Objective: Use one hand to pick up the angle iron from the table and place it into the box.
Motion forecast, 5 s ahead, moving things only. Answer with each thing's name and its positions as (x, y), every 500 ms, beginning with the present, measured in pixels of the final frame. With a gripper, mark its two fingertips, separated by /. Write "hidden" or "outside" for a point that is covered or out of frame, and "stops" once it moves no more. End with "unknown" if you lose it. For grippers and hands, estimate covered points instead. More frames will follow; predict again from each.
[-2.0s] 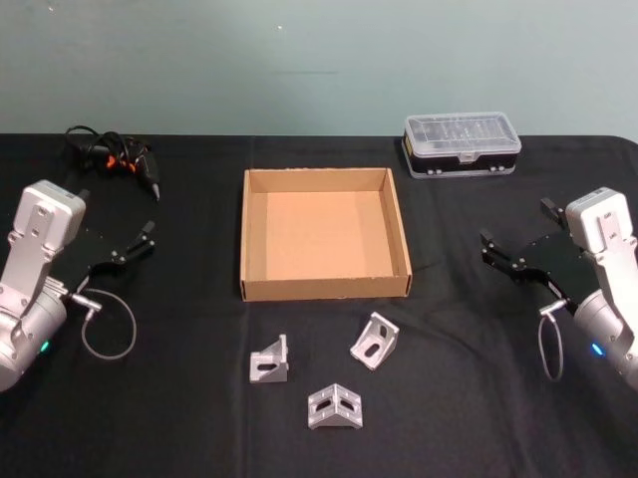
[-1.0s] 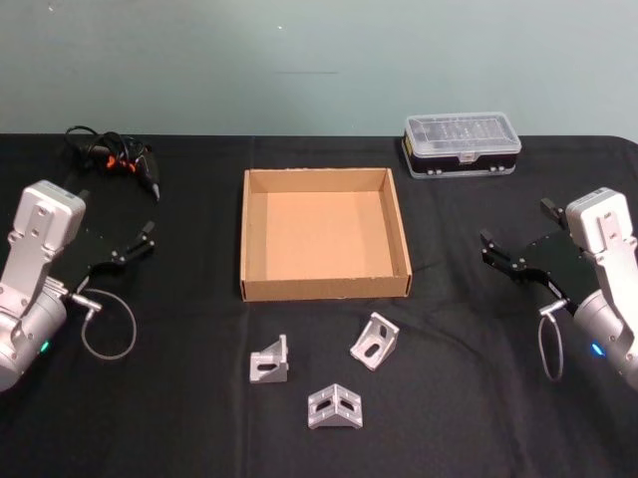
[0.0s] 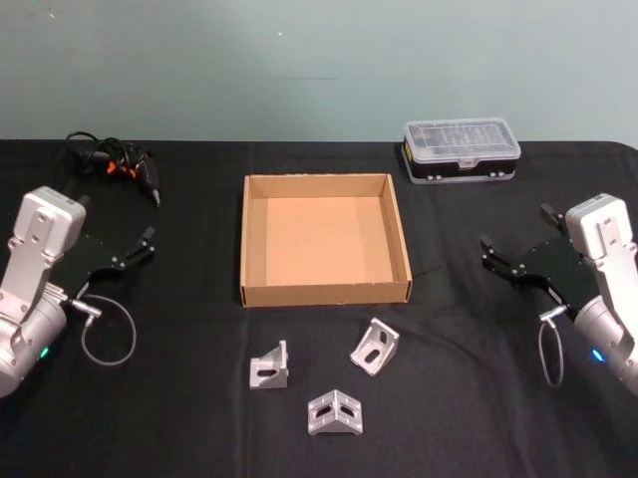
robot's right gripper: (487, 237)/(544, 207) (487, 237)/(544, 207) (480, 231)/(537, 201) (476, 225)/(533, 193) (435, 262)/(485, 219) (397, 323)/(442, 281) (374, 347)/(417, 305) (367, 341)/(410, 303) (360, 345)/(403, 307) (361, 348)/(404, 311) (372, 340)/(400, 315)

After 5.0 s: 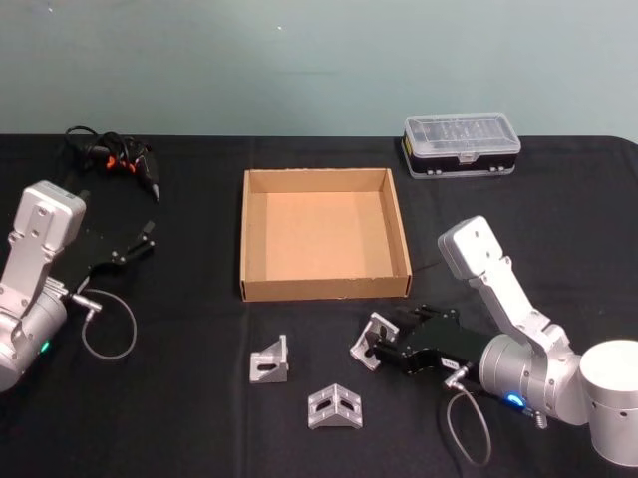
silver angle bracket: (375, 343) (382, 339) (389, 318) (401, 285) (427, 236) (410, 222) (385, 221) (370, 226) (361, 232) (362, 240) (365, 251)
robot's right gripper: (372, 340)/(400, 315) (386, 333)/(395, 326) (391, 323)/(396, 318) (410, 267)/(416, 262) (441, 226)/(447, 221) (412, 210)/(419, 206) (388, 208)/(394, 205) (374, 219)/(380, 216) (362, 226)/(368, 222) (370, 230)/(376, 227) (375, 234)/(381, 231)

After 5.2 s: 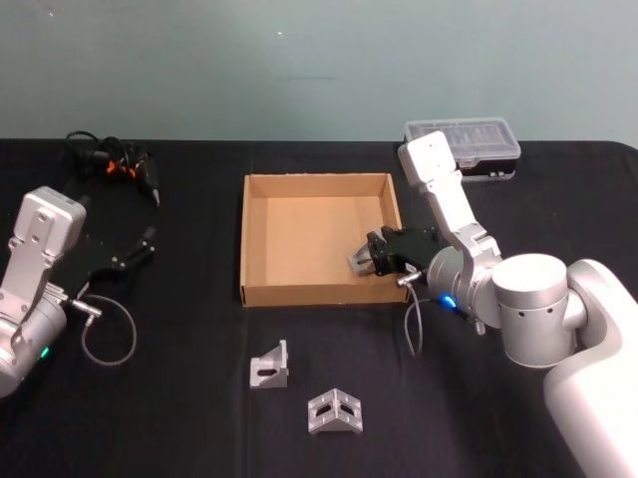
robot's right gripper: (373, 235)/(383, 231) (360, 237)/(392, 221) (356, 225)/(407, 201) (379, 198)/(432, 166) (394, 261)/(438, 211) (371, 363)/(395, 299) (363, 410)/(375, 342) (357, 431)/(365, 364) (340, 439)/(347, 373) (331, 440)/(339, 374) (325, 434)/(334, 370)

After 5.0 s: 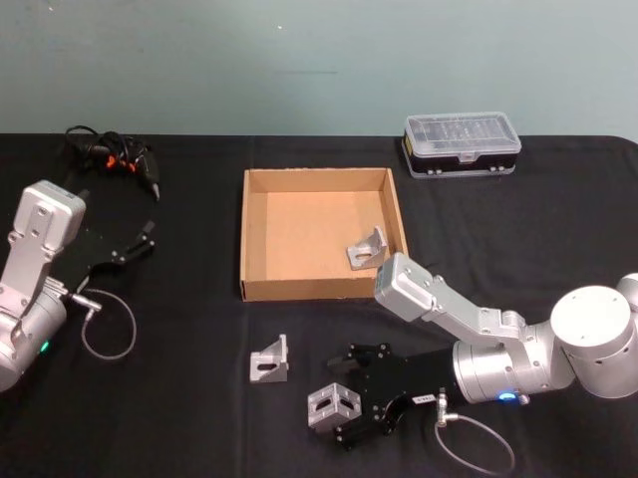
silver angle bracket: (335, 408) (335, 408) (335, 408) (337, 401) (333, 382) (349, 335) (369, 282) (366, 249) (341, 242) (327, 240) (327, 241)
robot's right gripper: (325, 434)/(334, 370) (321, 431)/(331, 368) (321, 426)/(333, 364) (322, 413)/(329, 374) (321, 400)/(327, 372) (324, 325)/(334, 298) (356, 278)/(372, 254) (357, 250)/(376, 229) (322, 242)/(341, 224) (309, 240)/(329, 224) (314, 245)/(334, 229)

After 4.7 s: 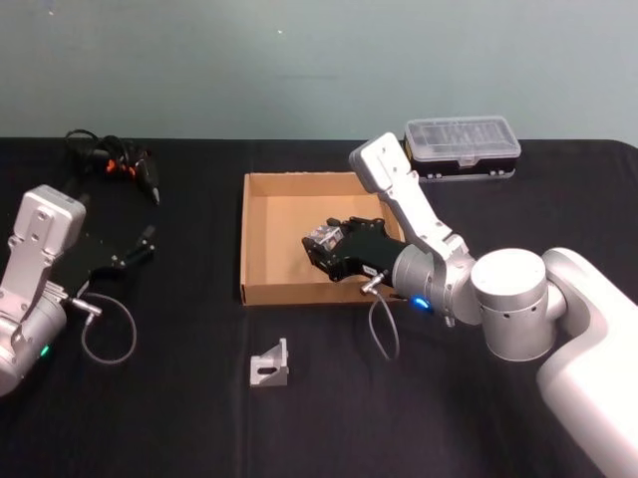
silver angle bracket: (325, 239) (329, 242) (334, 250) (334, 256) (335, 263) stops
robot's right gripper: (310, 241)/(330, 225) (315, 248)/(335, 233) (319, 256)/(339, 241) (312, 262)/(347, 236) (310, 254)/(355, 221) (333, 244)/(380, 209) (342, 275)/(385, 228) (322, 348)/(354, 292) (316, 372)/(343, 315) (301, 378)/(326, 320) (285, 377)/(310, 320)

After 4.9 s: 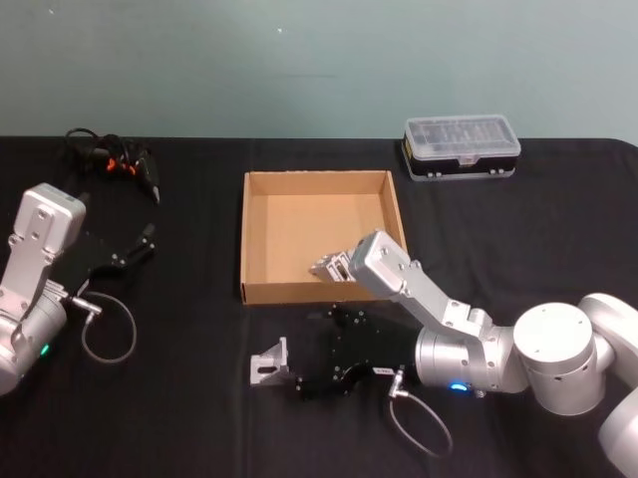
silver angle bracket: (270, 362) (270, 362) (270, 362) (270, 362) (271, 361) (272, 357) (278, 340) (328, 283) (347, 263) (334, 254) (305, 247)
robot's right gripper: (288, 377)/(314, 320) (275, 379)/(300, 322) (264, 380)/(289, 322) (261, 381)/(286, 324) (262, 380)/(286, 327) (266, 368)/(279, 339) (270, 354)/(284, 326) (326, 283)/(345, 257) (348, 267)/(370, 243) (324, 257)/(346, 236) (292, 250)/(314, 231)

